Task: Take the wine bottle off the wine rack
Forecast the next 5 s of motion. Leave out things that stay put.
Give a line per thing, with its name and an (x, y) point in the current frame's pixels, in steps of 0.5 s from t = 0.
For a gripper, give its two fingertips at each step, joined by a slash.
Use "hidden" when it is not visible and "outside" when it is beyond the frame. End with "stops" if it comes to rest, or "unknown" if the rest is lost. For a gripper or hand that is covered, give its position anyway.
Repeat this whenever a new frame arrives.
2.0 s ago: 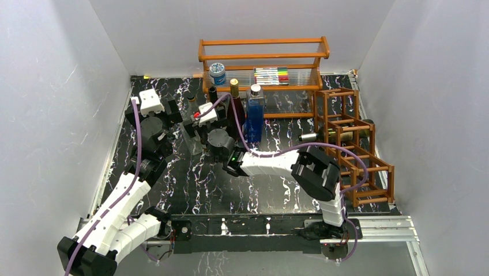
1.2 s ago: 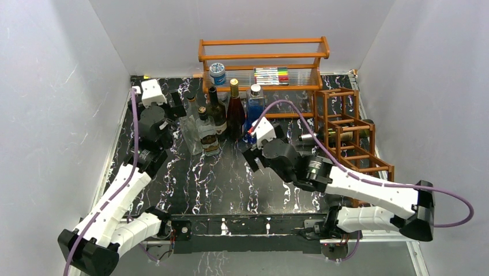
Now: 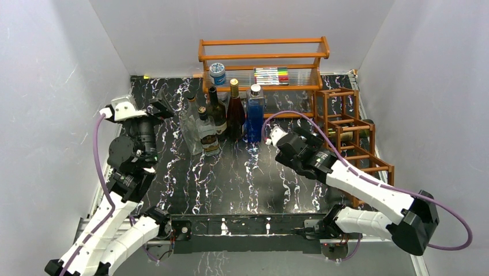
dark wine bottle with tan label: (342, 134) (342, 134) (342, 134) (342, 134) (339, 135) (332, 138) (326, 140) (322, 142) (318, 144) stops
brown wooden lattice wine rack: (351, 148) (351, 148) (351, 148) (351, 148) (350, 149) (342, 148) (337, 149) (335, 150) (333, 152) stops
robot's left gripper: (132, 95)/(162, 88) (130, 99)/(160, 91) (134, 99)/(164, 92) (134, 99)/(164, 92) (135, 99)/(165, 92) (137, 98)/(167, 92) (137, 98)/(167, 92) (138, 98)/(168, 92) (147, 97)/(177, 94) (217, 90)/(239, 102) (265, 149)/(281, 168)
robot's right gripper: (300, 157)/(313, 138) (310, 142)/(316, 124) (311, 146)/(313, 127) (312, 142)/(312, 129) (308, 135)/(308, 128) (296, 141)/(296, 134) (294, 144)/(293, 137) (287, 152)/(286, 144) (276, 150)/(286, 130) (281, 121)/(304, 112) (289, 127)/(307, 124)

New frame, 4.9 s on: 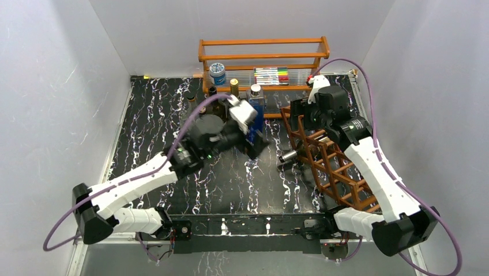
dark wine bottle with tan label: (317, 145) (317, 145) (317, 145) (317, 145) (317, 145) (313, 147) (298, 153) (284, 161) (269, 164) (266, 166) (260, 168)
brown wooden lattice wine rack: (333, 155) (333, 155) (333, 155) (333, 155) (333, 155) (335, 155) (341, 153) (347, 152) (353, 150) stops
robot's left gripper: (253, 123)/(270, 140) (263, 153)/(280, 170) (278, 149)/(290, 166) (286, 145)/(293, 157) (291, 150)/(293, 155) (283, 154)/(286, 159) (268, 164)/(272, 169) (252, 174)/(256, 178) (243, 179)/(248, 183) (243, 180)/(248, 184) (235, 182)/(240, 185)
robot's right gripper: (288, 121)/(311, 117) (290, 125)/(306, 123) (294, 123)/(299, 123) (294, 122)/(299, 121) (295, 122)/(299, 121) (300, 120)/(304, 119) (311, 117)/(315, 116) (316, 117)/(319, 115) (314, 118)/(321, 115) (310, 115)/(334, 110) (282, 142)/(296, 121)

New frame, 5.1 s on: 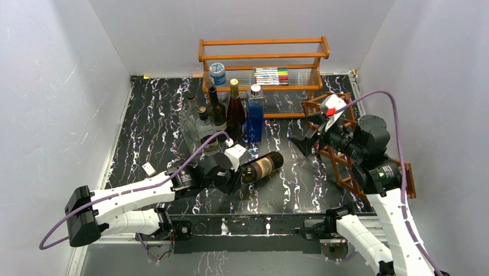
dark wine bottle with tan label: (258, 168) (253, 172) (251, 172) (251, 172) (251, 172) (253, 171) (259, 170) (262, 171) (260, 170) (259, 169) (247, 155)
robot's left gripper: (236, 181)/(241, 185) (230, 183)/(235, 186) (229, 184)/(234, 188) (228, 182)/(233, 186) (230, 180)/(235, 184) (224, 170)/(240, 181) (210, 138)/(234, 151) (213, 124)/(238, 132) (237, 139)/(252, 140) (249, 137)/(254, 139) (240, 122)/(246, 125)
robot's right gripper: (288, 135)/(305, 116) (259, 200)/(262, 179) (262, 207)/(266, 185) (245, 178)/(249, 153) (237, 183)/(236, 160) (237, 178)/(241, 157) (242, 168)/(251, 150) (241, 166)/(252, 150) (240, 164)/(251, 148) (241, 161)/(254, 147) (250, 156)/(267, 143)

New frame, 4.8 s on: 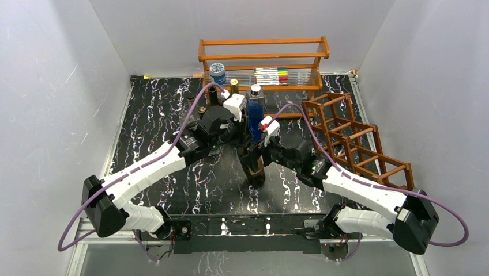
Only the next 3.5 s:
dark wine bottle with tan label: (252, 162) (238, 142) (230, 131) stops
robot's left gripper: (247, 134)/(252, 135) (240, 119)/(246, 122) (229, 110)/(235, 112) (229, 108)/(235, 110) (225, 111)/(244, 118) (213, 76)/(237, 81) (140, 69)/(168, 66) (130, 84)/(159, 82)
robot's right gripper: (241, 157)/(256, 143) (257, 154)/(275, 143) (272, 136)/(294, 129) (284, 115)/(308, 106) (284, 116)/(308, 109) (299, 95)/(326, 93) (332, 85)/(362, 87) (347, 94)/(379, 97)

